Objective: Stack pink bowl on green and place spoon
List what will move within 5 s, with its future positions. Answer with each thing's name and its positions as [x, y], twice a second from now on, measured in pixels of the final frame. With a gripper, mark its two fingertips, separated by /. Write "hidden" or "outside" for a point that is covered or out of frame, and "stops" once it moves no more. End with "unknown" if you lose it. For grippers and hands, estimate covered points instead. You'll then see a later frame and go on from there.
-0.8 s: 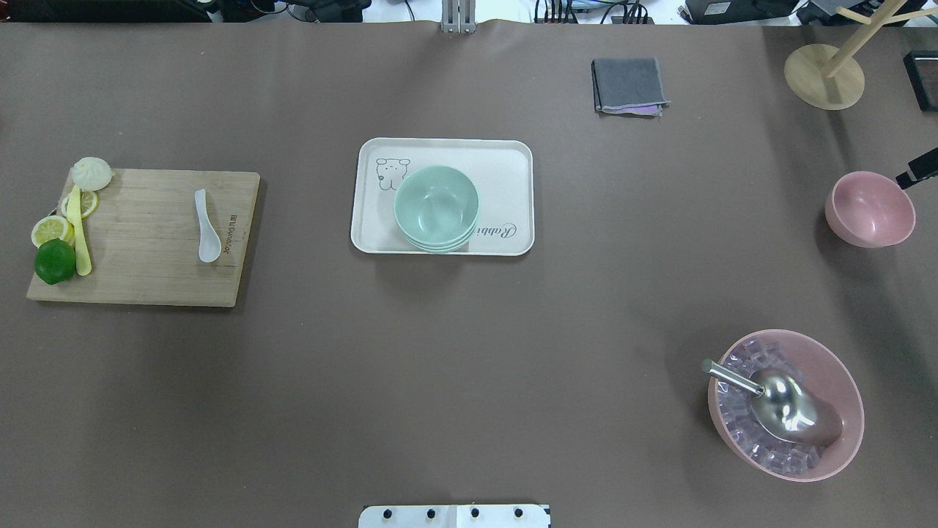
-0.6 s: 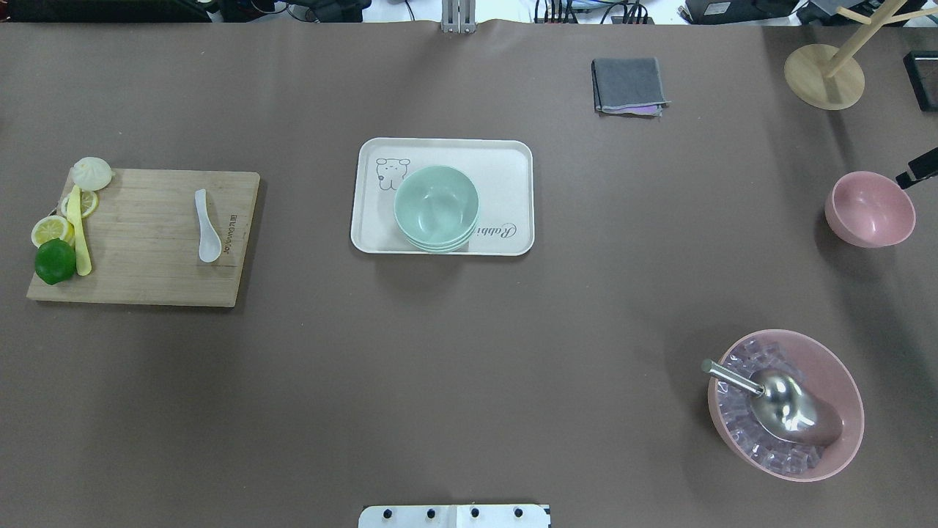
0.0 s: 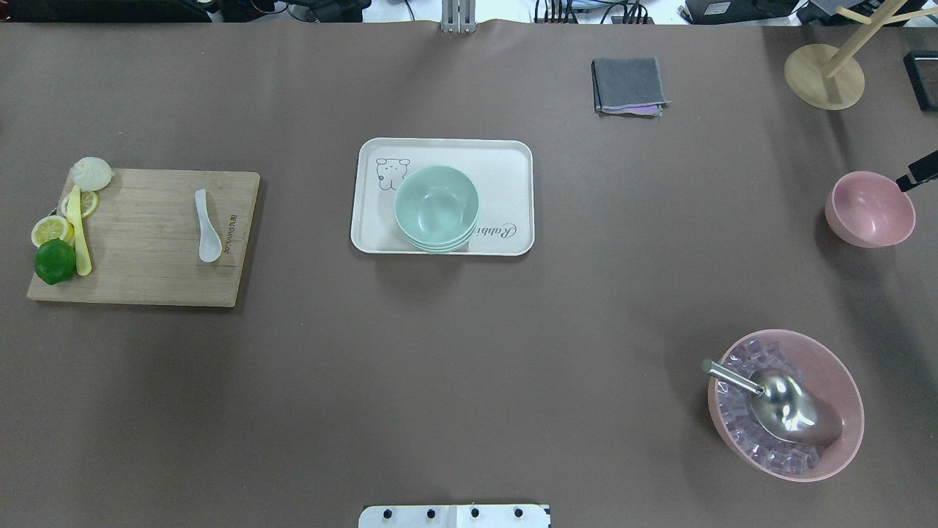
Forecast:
small pink bowl: [871, 210] [871, 210] [871, 210] [871, 210] [861, 213] [813, 165] [683, 133] [558, 141] [457, 156] [441, 184] [437, 201]
white ceramic spoon: [208, 229] [208, 229] [208, 229] [208, 229] [208, 229] [208, 229] [208, 229] [208, 229] [208, 229] [219, 225] [261, 205]
robot's left gripper: outside outside outside outside outside [12, 175]/[65, 172] [144, 199]/[193, 189] [185, 212]/[223, 205] [194, 220]/[223, 214] [220, 213]/[228, 211] [258, 192]/[267, 189]
robot's right gripper: [899, 186]/outside [895, 197]/outside [892, 211]/outside [879, 220]/[922, 215] [888, 219]/[894, 218] [825, 159]/[828, 159] [718, 146]/[720, 147] [581, 153]/[583, 154] [498, 179]/[501, 180] [480, 205]/[483, 207] [472, 207]/[482, 211]

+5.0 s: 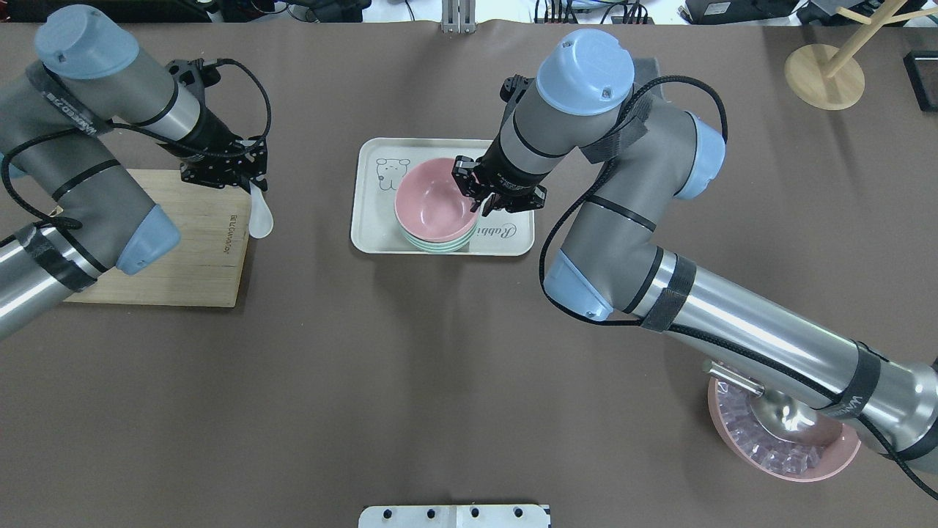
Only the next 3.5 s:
white ceramic spoon: [258, 205] [340, 190] [404, 186] [427, 198] stops
robot's left gripper: [256, 194]/[265, 191] [332, 164]/[341, 159] [405, 172]/[413, 167] [385, 182]/[421, 163] [202, 166]/[253, 162] [11, 153]/[63, 168] outside outside
robot's right gripper: [473, 208]/[481, 211] [459, 188]/[503, 205] [552, 156]/[604, 178] [636, 137]/[686, 159] [747, 132]/[796, 145] [876, 134]/[928, 132] [917, 146]/outside [922, 154]/outside

